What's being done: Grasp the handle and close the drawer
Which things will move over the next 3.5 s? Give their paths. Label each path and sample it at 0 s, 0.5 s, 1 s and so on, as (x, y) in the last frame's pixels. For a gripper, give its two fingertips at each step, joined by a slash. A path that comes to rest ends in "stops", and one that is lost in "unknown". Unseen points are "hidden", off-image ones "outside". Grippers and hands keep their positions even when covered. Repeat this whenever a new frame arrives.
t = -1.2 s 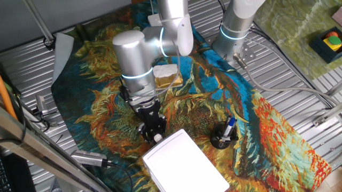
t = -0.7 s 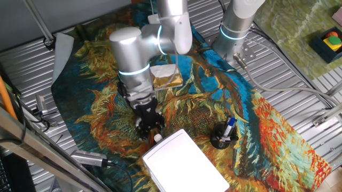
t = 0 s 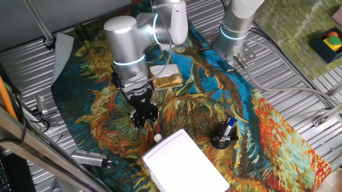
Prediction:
gripper: (154, 128)/(144, 133) (148, 130)/(148, 130) (152, 134)/(152, 134) (154, 138)/(154, 138) (156, 139)/(156, 139) (157, 140)/(157, 140) (158, 141)/(158, 141) (153, 134)/(153, 134)

